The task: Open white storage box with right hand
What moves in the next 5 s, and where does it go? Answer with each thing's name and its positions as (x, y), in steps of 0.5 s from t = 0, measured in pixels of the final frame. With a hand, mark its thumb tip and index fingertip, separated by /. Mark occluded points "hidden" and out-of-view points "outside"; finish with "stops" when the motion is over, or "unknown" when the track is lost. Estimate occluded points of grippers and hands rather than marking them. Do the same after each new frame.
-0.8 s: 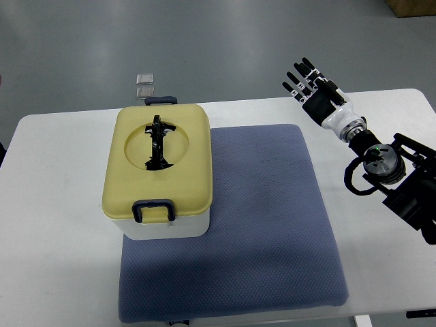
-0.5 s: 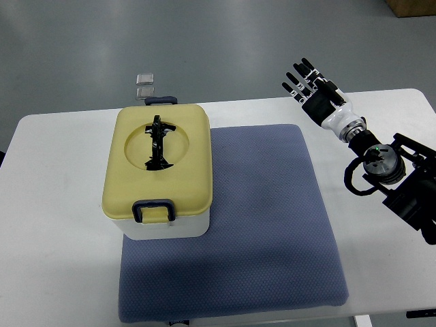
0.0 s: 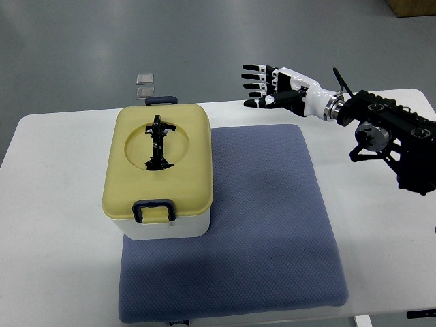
yellow lid with black handle: (158, 159) (158, 159) (158, 159) (158, 159) (158, 159) (158, 159) (157, 157) (155, 152) (168, 122) (250, 91) (323, 98)
right robot hand: (245, 104)/(244, 67) (223, 114)/(202, 79) (201, 124)/(160, 91) (184, 132)/(132, 101) (176, 135)/(126, 109) (167, 139)/(120, 116) (160, 134)/(135, 129) (155, 125)/(138, 123) (174, 93)/(153, 89) (260, 63)/(239, 56) (335, 71)/(315, 65)

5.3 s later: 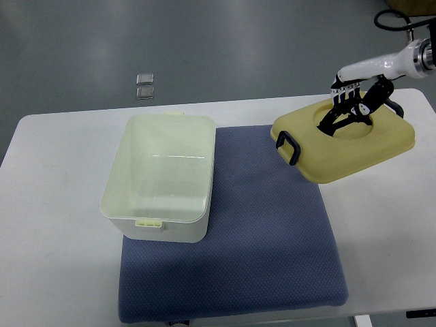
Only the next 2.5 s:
yellow lid with black handle: (343, 136) (321, 170) (280, 184) (265, 192) (264, 197) (263, 198)
right robot hand: (354, 110)/(336, 106) (333, 144)/(316, 141) (288, 164)/(270, 162) (267, 174)/(243, 169) (272, 152)/(238, 123) (283, 81)/(259, 41)

